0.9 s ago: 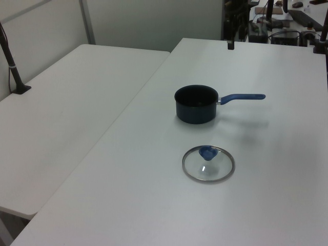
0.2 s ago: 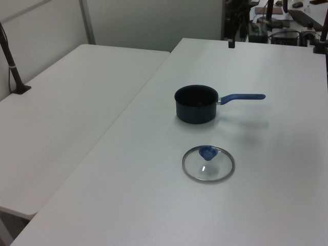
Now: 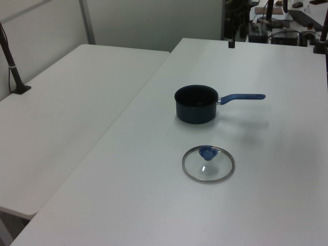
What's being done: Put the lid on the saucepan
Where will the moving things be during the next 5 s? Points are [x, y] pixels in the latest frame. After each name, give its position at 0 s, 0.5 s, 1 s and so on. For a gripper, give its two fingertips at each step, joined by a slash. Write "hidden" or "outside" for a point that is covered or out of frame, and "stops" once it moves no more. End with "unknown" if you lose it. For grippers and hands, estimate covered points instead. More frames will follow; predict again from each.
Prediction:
glass lid with blue knob: [209, 162] [209, 162] [209, 162] [209, 162] [209, 162] [209, 162] [208, 159] [204, 142] [202, 111] [205, 90] [200, 91]
gripper: [242, 39]/[232, 49] [239, 46]/[229, 55] [228, 76]/[218, 87] [219, 126]/[207, 142] [217, 143]/[205, 160] [214, 151]/[202, 167] [211, 156]/[205, 164] [207, 141]/[200, 149] [205, 107]/[197, 113] [209, 83]/[201, 87] [204, 89]/[196, 93]

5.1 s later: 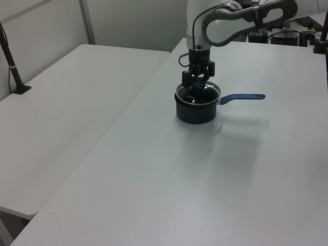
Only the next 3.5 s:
gripper: [202, 90]/[195, 94] [200, 94]/[192, 98] [199, 93]/[191, 96] [199, 93]/[191, 97] [199, 94]/[191, 98] [202, 95]/[191, 99] [208, 89]/[192, 98] [227, 65]/[216, 74]

